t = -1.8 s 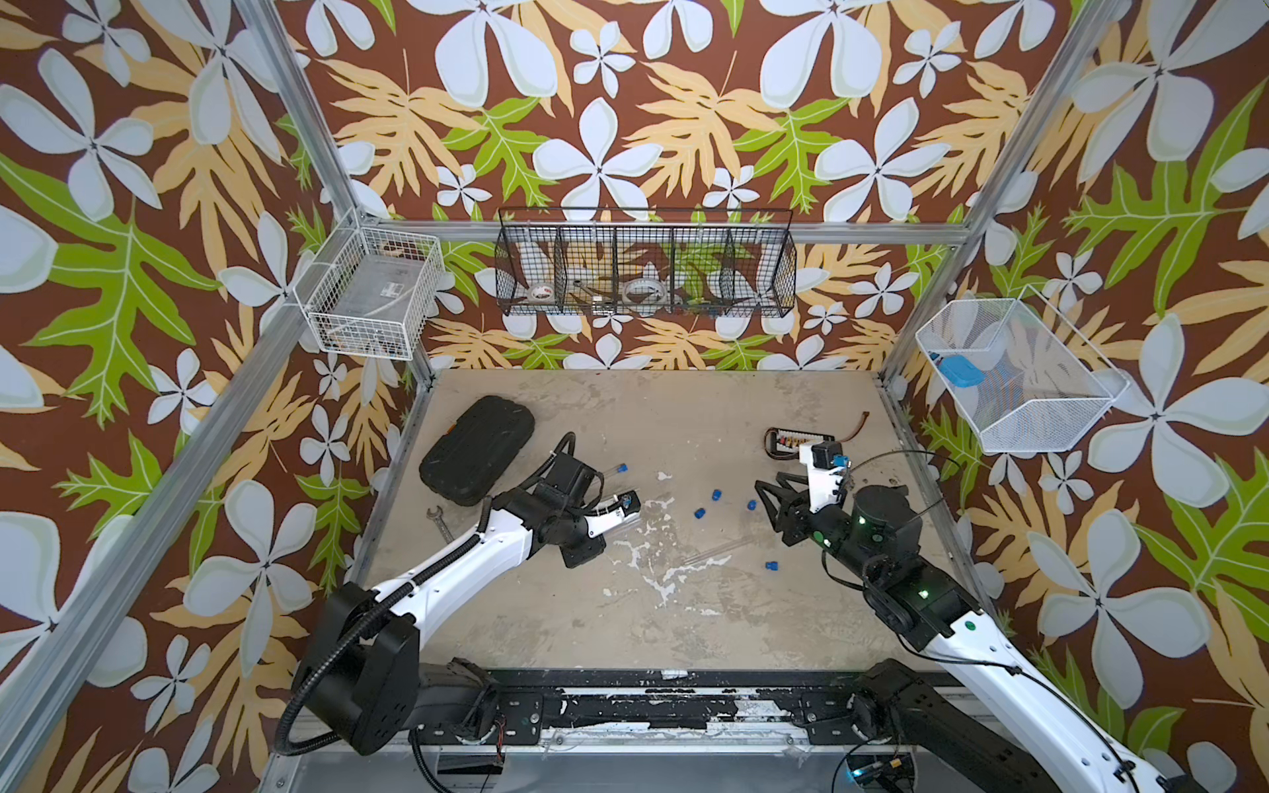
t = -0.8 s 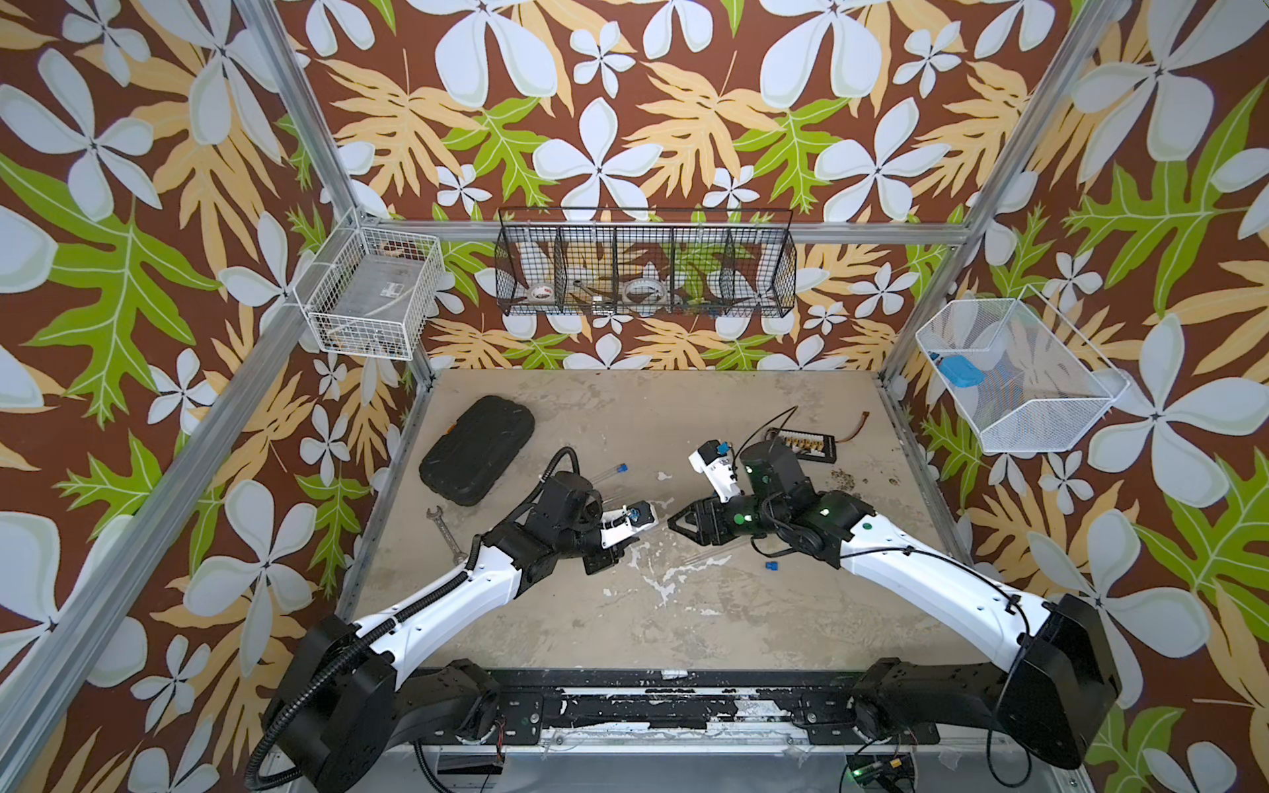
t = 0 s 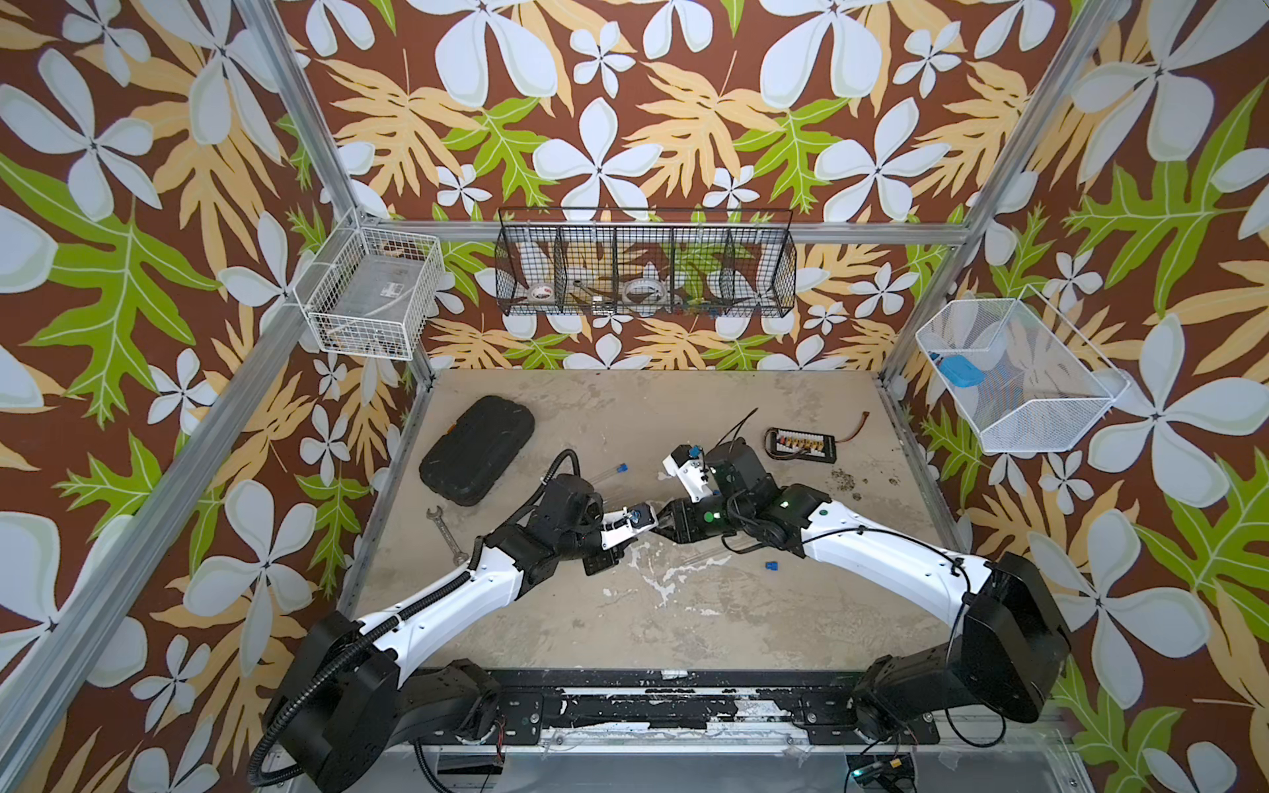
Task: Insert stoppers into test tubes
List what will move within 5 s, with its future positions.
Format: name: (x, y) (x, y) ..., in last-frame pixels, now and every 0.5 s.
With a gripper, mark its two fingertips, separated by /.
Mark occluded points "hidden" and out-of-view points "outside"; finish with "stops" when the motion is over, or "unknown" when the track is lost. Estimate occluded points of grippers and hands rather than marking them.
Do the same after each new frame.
robot's right gripper: (649, 526)/(659, 524) (651, 525)/(658, 524) (652, 525)/(656, 524) (651, 527)/(655, 526) (649, 529)/(653, 528) (649, 532)/(652, 531) (645, 533)/(654, 530) (699, 487)/(715, 482) (725, 489)/(745, 486) (698, 503)/(723, 508) (693, 508)/(711, 512)

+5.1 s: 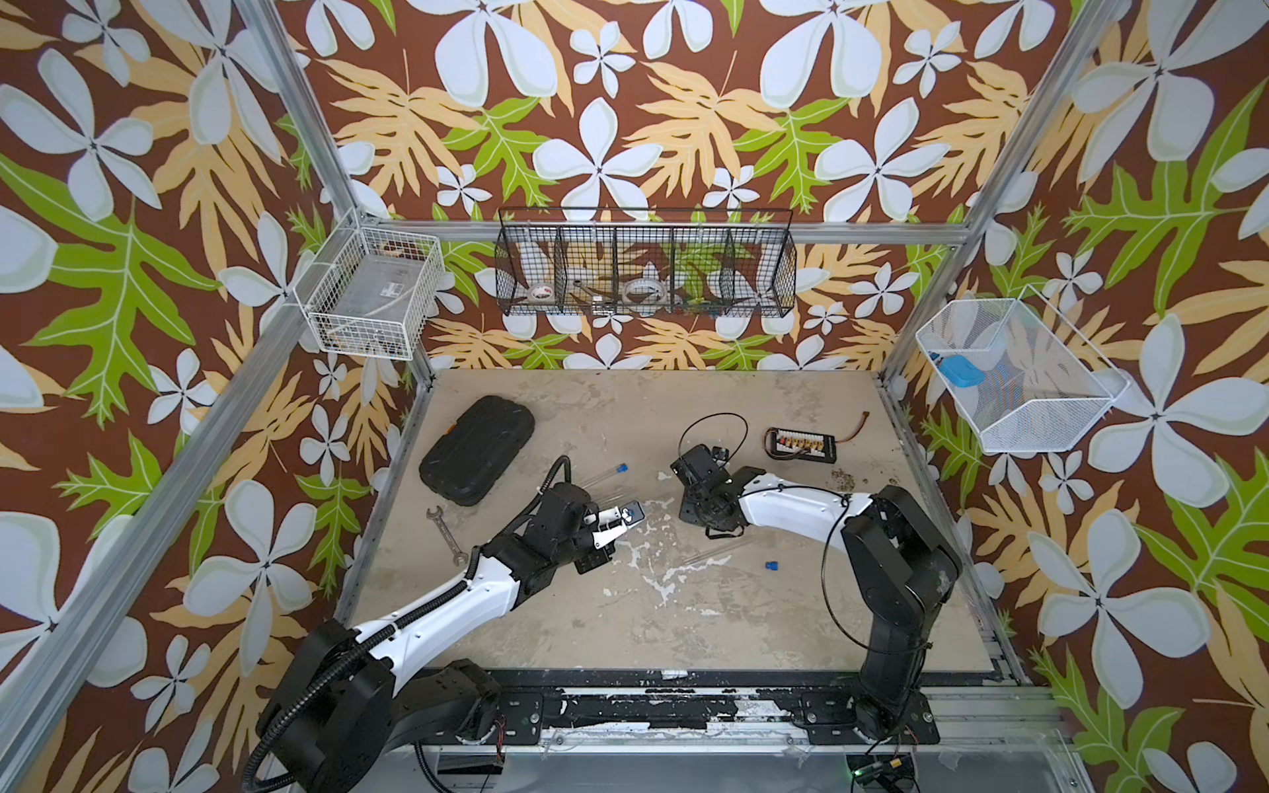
clear test tube: (625, 525) (625, 525) (625, 525) (625, 525) (612, 517) (581, 506) stops
robot's left gripper: (612, 524)/(615, 529) (612, 524)/(615, 529) (612, 525)/(615, 530) (612, 525)/(615, 530) (603, 518)/(606, 524) (567, 503)/(571, 507) stops
robot's right gripper: (693, 509)/(710, 513) (696, 512)/(712, 515) (700, 511)/(712, 513) (702, 513)/(710, 514) (699, 516)/(704, 516) (679, 515)/(684, 513) (662, 525)/(667, 518) (656, 539)/(661, 529) (670, 509)/(681, 495) (683, 518)/(702, 503) (672, 531)/(689, 515)

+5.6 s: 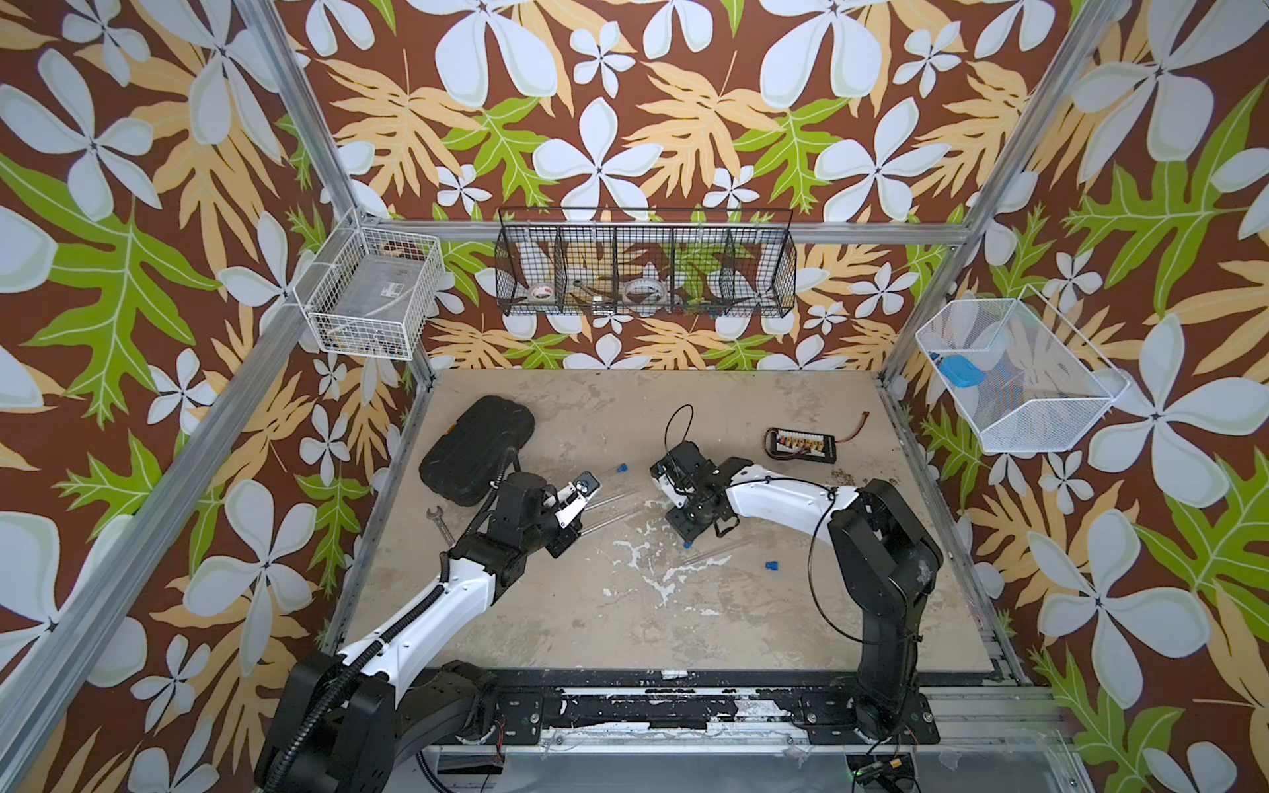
robot's right gripper: (679, 529)/(697, 513) (691, 532)/(708, 516) (692, 520)/(708, 505) (684, 547)/(691, 530) (684, 553)/(690, 540) (686, 559)/(692, 547) stops

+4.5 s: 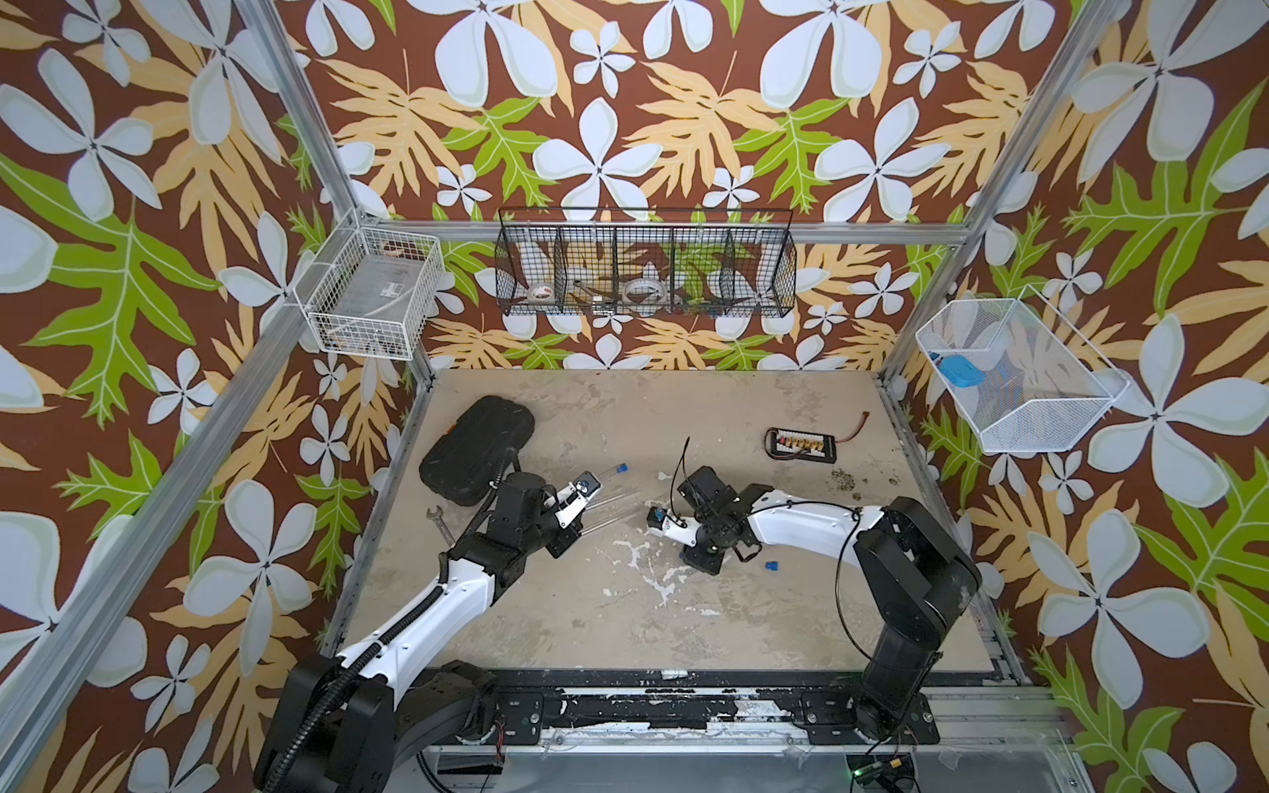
blue stopper: hidden hidden hidden (684, 527) (692, 545) (678, 555) (670, 557) (665, 560) hidden hidden hidden
clear test tube: (585, 506) (585, 506) (585, 506) (603, 513) (632, 555) (637, 561) (637, 561) (637, 563) (635, 568) stops
robot's left gripper: (576, 504)/(580, 509) (576, 504)/(580, 509) (576, 505)/(580, 509) (594, 508)/(597, 514) (617, 546)/(618, 552) (616, 549)/(617, 555) (616, 548)/(617, 554) (616, 549)/(616, 555) stops
robot's right gripper: (688, 562)/(692, 551) (687, 562)/(689, 553) (687, 559)/(688, 554) (686, 533)/(688, 527) (695, 551)/(698, 544) (680, 559)/(682, 552) (671, 563)/(673, 556) (667, 564)/(668, 557) (663, 572)/(663, 567) (654, 573)/(655, 569) (653, 578)/(655, 573)

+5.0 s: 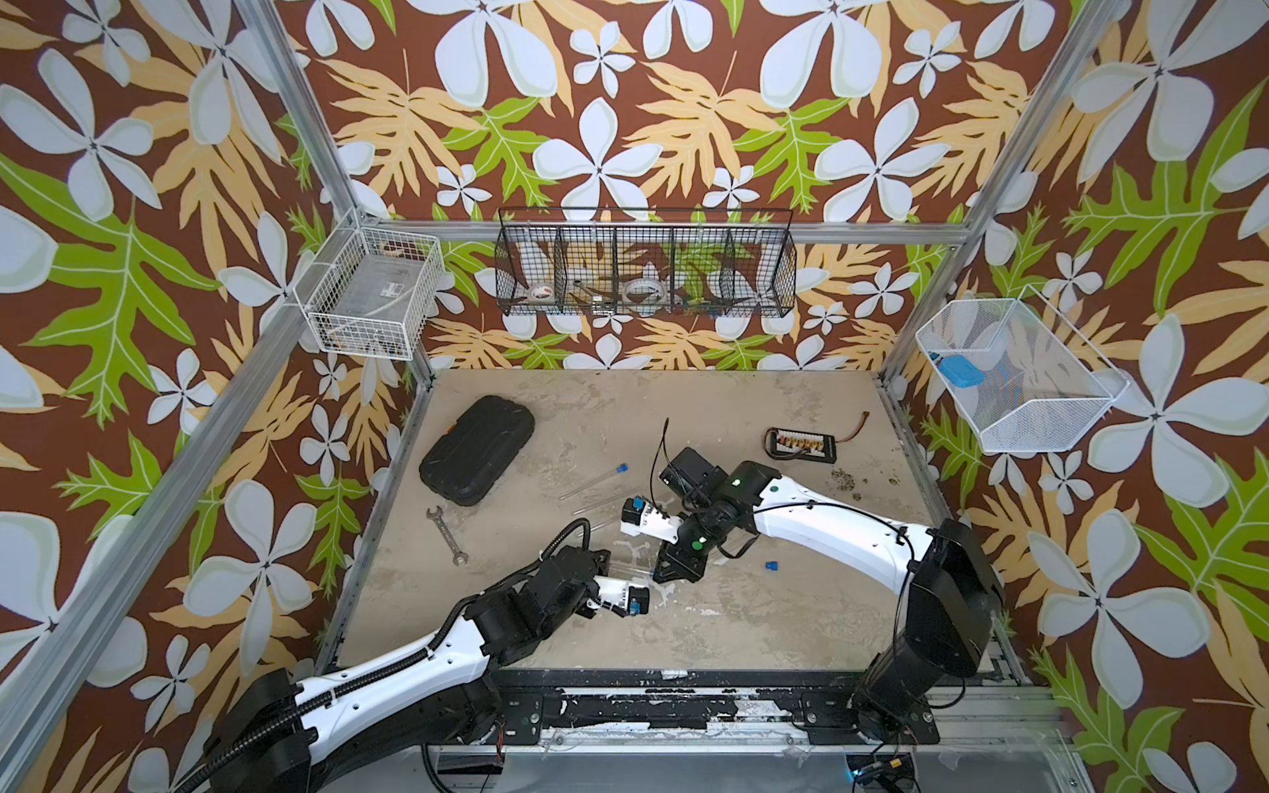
blue stopper: hidden (684, 603) (689, 586) (691, 565) (694, 575) (695, 577) (696, 579) (690, 577) (678, 573) (664, 544) (650, 515)
clear test tube: (631, 577) (650, 587) (652, 576) (654, 562) (656, 571) (657, 572) (658, 573) (652, 573) (642, 571) (630, 549) (618, 527)
robot's left gripper: (610, 556)/(609, 561) (640, 567)/(639, 573) (647, 561)/(646, 567) (647, 558)/(648, 565) (652, 565)/(652, 572) (653, 567)/(653, 574) (653, 568)/(653, 575) (650, 569)/(650, 576) (637, 566)/(637, 573) (629, 563)/(630, 570) (641, 552)/(641, 559)
robot's right gripper: (653, 578)/(655, 573) (619, 542)/(622, 531) (676, 471)/(688, 455) (720, 547)/(726, 522) (705, 587)/(702, 560) (699, 583)/(695, 564) (697, 582)/(694, 567) (691, 579)/(690, 571) (677, 575)/(676, 568) (667, 572)/(667, 563) (712, 561)/(720, 517)

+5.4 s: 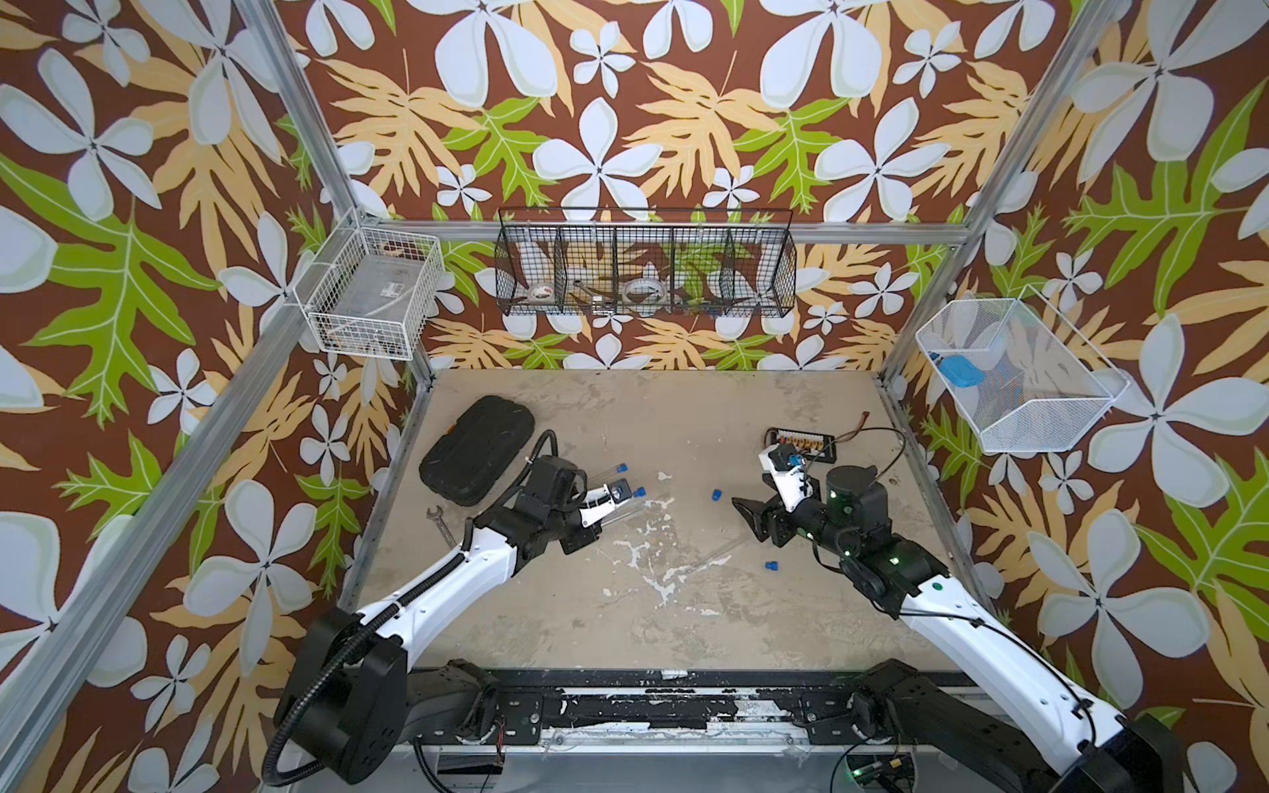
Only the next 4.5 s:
blue stopper: (638, 492) (605, 452) (587, 442) (589, 448) (591, 454) (591, 454) hidden hidden hidden hidden
clear test tube: (609, 510) (579, 472) (561, 460) (563, 465) (565, 470) (565, 470) hidden hidden hidden hidden
robot's left gripper: (597, 510)/(600, 515) (570, 480)/(574, 484) (556, 473)/(559, 476) (562, 478)/(565, 481) (562, 476)/(568, 482) (553, 453)/(564, 462) (597, 502)/(607, 514) (606, 509)/(614, 521) (611, 520)/(616, 527) (613, 523)/(615, 527)

